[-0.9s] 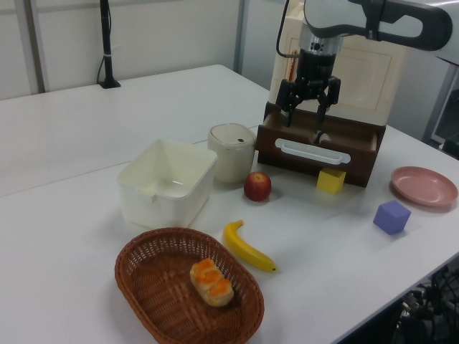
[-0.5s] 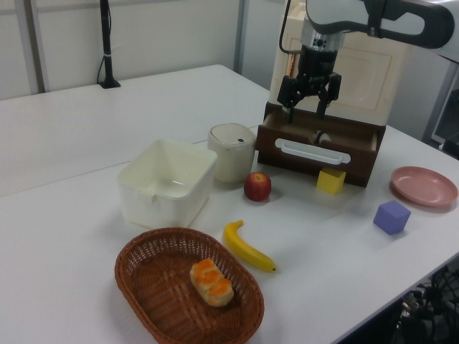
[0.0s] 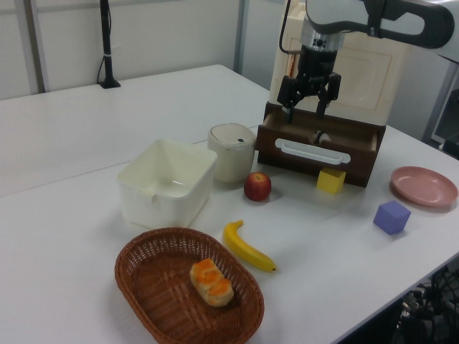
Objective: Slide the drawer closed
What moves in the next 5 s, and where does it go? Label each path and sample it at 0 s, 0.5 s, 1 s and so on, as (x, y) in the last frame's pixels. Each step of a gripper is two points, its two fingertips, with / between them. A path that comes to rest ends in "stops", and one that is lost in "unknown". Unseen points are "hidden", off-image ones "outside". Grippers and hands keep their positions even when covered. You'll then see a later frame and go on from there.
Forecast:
brown drawer with white handle: (319, 140) (319, 140) (319, 140) (319, 140) (319, 140) (319, 140) (319, 140) (319, 140) (320, 139) (322, 135) (324, 131)
gripper: (318, 117)/(288, 121) (316, 119)/(289, 122) (303, 132)/(300, 132) (303, 149)/(302, 149) (308, 151)/(307, 151) (309, 155)/(308, 155) (305, 152)/(304, 152) (299, 156)/(299, 156) (306, 157)/(306, 157) (315, 154)/(315, 154) (320, 152)/(320, 152)

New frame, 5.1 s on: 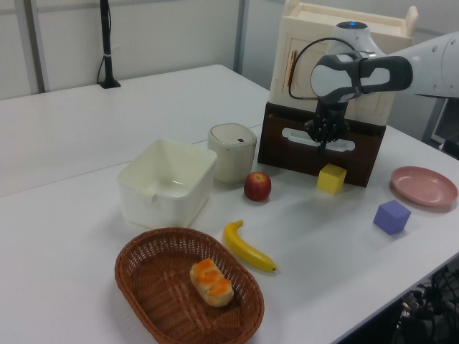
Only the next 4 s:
gripper: (321, 151)/(320, 151) (325, 146)/(325, 146) (331, 144)/(331, 144) (337, 144)/(337, 144) (338, 144)/(338, 144) (297, 154)/(297, 154) (285, 137)/(284, 137) (303, 121)/(284, 126) (322, 109)/(293, 115)

